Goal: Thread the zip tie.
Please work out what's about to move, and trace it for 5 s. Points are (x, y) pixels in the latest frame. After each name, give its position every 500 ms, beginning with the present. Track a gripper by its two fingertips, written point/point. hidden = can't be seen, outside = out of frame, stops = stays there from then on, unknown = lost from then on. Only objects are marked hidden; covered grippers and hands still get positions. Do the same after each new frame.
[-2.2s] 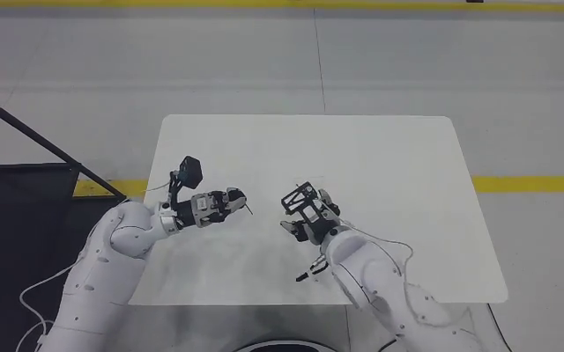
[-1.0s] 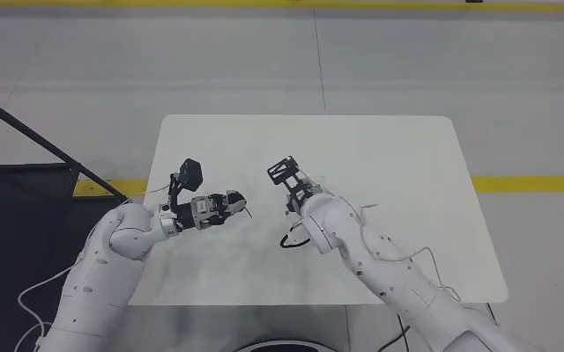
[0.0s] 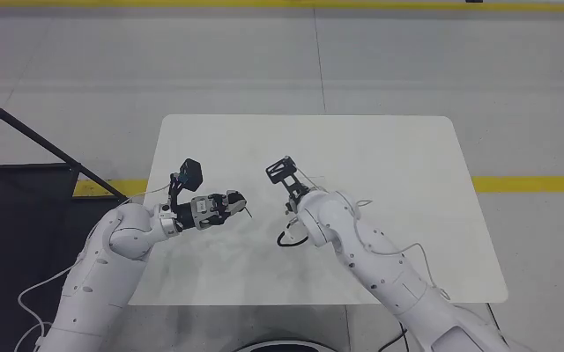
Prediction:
black zip tie: (243, 207) (243, 207) (248, 209) (260, 216) (271, 224) (279, 229) stops
robot's left gripper: (246, 199)/(247, 200) (246, 199)/(247, 200) (250, 201)/(250, 202) (276, 217)/(276, 217) (280, 215)/(280, 215) (285, 226)/(285, 226) stops
robot's right gripper: (291, 195)/(299, 190) (295, 191)/(295, 191) (298, 189)/(299, 188) (278, 241)/(279, 240) (277, 260)/(277, 260) (280, 256)/(280, 256) (284, 257)/(284, 256) (284, 257)/(284, 256) (280, 256)/(281, 255) (284, 249)/(285, 248) (282, 247)/(283, 247)

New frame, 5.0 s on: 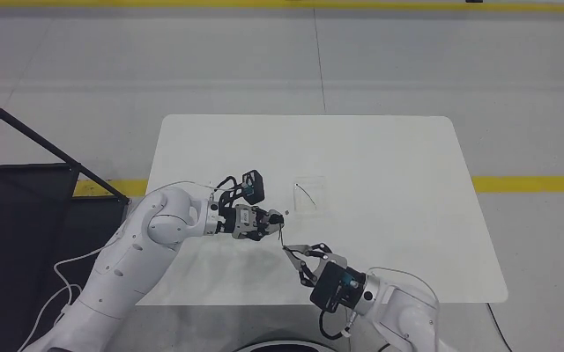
black zip tie: (281, 231) (281, 231) (280, 231) (281, 231) (282, 231) (281, 231) (280, 230) (282, 227) (284, 225) (286, 224) (291, 219)
robot's right gripper: (282, 247)/(283, 247) (284, 246)/(284, 246) (282, 247)/(282, 246) (283, 247)/(283, 247) (283, 248)/(283, 248) (284, 247)/(284, 247) (284, 244)/(285, 244) (288, 241)/(289, 240) (293, 235)/(293, 234) (297, 232)/(298, 232) (301, 229)/(301, 229)

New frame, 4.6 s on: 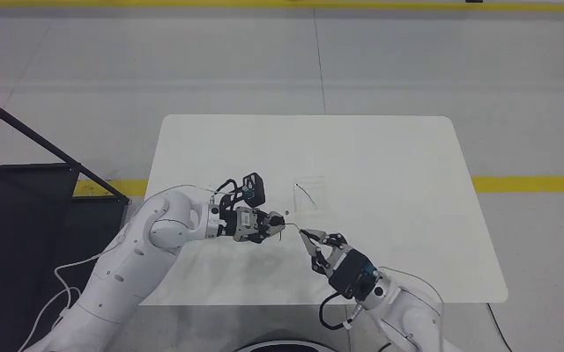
black zip tie: (286, 224) (292, 217) (292, 219) (289, 226) (285, 231) (279, 234) (277, 232) (279, 229) (284, 226) (288, 220) (290, 219)
robot's right gripper: (299, 230)/(299, 230) (298, 231)/(298, 231) (289, 239)/(290, 238) (282, 246)/(283, 245) (277, 250)/(277, 250) (273, 252)/(273, 251) (275, 247)/(275, 247) (288, 233)/(288, 233) (295, 229)/(296, 229) (300, 226)/(300, 226) (294, 227)/(294, 227)

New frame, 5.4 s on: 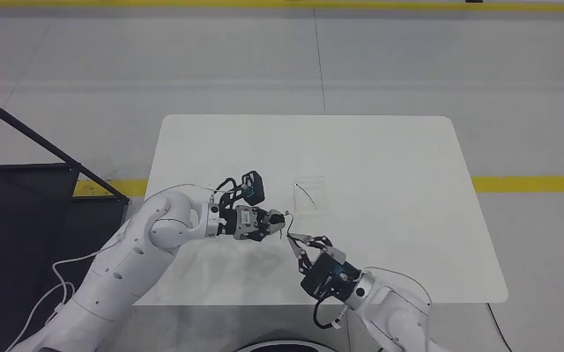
black zip tie: (280, 228) (280, 228) (280, 228) (280, 229) (280, 230) (278, 223) (278, 216) (278, 211) (279, 206) stops
black zip tie: (292, 217) (289, 222) (285, 226) (284, 226) (285, 225) (282, 219) (279, 211) (276, 204) (274, 198) (274, 195) (273, 193)
robot's left gripper: (286, 223)/(286, 224) (286, 224)/(286, 225) (286, 224)/(286, 225) (286, 226)/(286, 226) (286, 225)/(286, 225) (284, 221)/(284, 222) (280, 204)/(280, 204) (280, 200)/(280, 200) (282, 201)/(282, 201) (282, 201)/(282, 202) (279, 197)/(282, 204)
robot's right gripper: (286, 235)/(287, 234) (282, 236)/(282, 235) (273, 246)/(273, 245) (276, 241)/(276, 240) (277, 243)/(277, 242) (273, 253)/(286, 229) (286, 255)/(325, 206) (276, 255)/(313, 208) (270, 225)/(290, 205) (279, 212)/(280, 212) (280, 212)/(280, 211)

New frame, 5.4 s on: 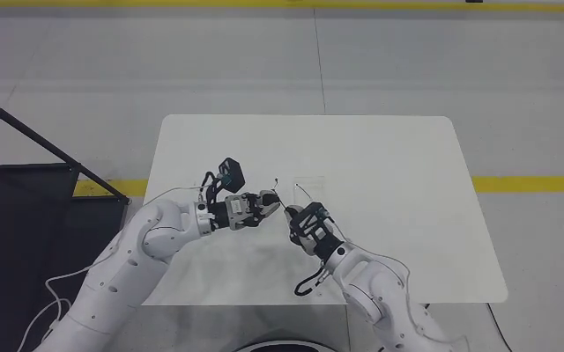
black zip tie: (281, 202) (285, 209) (285, 212) (286, 214) (286, 215) (286, 215) (286, 216) (287, 215) (295, 212) (306, 206) (317, 201)
black zip tie: (273, 191) (295, 195) (293, 196) (293, 196) (293, 197) (293, 198) (294, 199) (295, 199) (294, 200) (291, 201) (288, 202)
robot's left gripper: (278, 197)/(282, 206) (270, 191)/(274, 199) (267, 190)/(276, 209) (264, 193)/(267, 212) (270, 194)/(267, 203) (273, 197)/(271, 200) (279, 197)/(277, 200) (280, 198)/(280, 198) (277, 197)/(277, 197) stops
robot's right gripper: (284, 210)/(285, 209) (285, 213)/(286, 212) (284, 218)/(285, 218) (287, 219)/(287, 219) (286, 220)/(287, 220) (287, 220)/(288, 220) (286, 221)/(287, 220) (286, 220)/(287, 220) (296, 209)/(296, 209) (311, 205)/(311, 204) (324, 200)/(325, 200)

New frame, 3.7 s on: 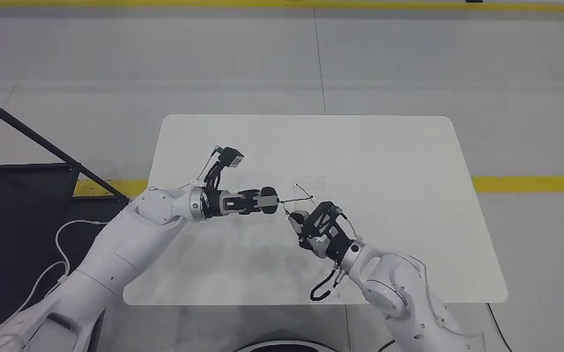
black zip tie: (288, 215) (299, 209) (310, 204) (322, 199) (326, 198) (324, 195) (323, 193) (324, 198) (317, 206) (307, 215) (308, 212)
black zip tie: (295, 200) (293, 201) (290, 202) (287, 202) (290, 202) (294, 187) (300, 171) (301, 178) (297, 187) (285, 200) (285, 198)
robot's left gripper: (280, 198)/(280, 198) (276, 197)/(276, 197) (276, 199)/(275, 199) (274, 200)/(274, 200) (273, 201)/(273, 201) (275, 200)/(274, 200) (269, 196)/(263, 204) (252, 191)/(243, 202) (248, 187)/(241, 201) (239, 180)/(238, 210) (239, 180)/(238, 210)
robot's right gripper: (288, 217)/(289, 216) (305, 205)/(305, 204) (315, 203)/(315, 202) (330, 199)/(330, 199) (337, 197)/(338, 197) (328, 199)/(329, 199) (324, 199)/(324, 199) (326, 208)/(326, 208) (314, 216)/(314, 216) (308, 233)/(309, 233) (310, 224)/(310, 224)

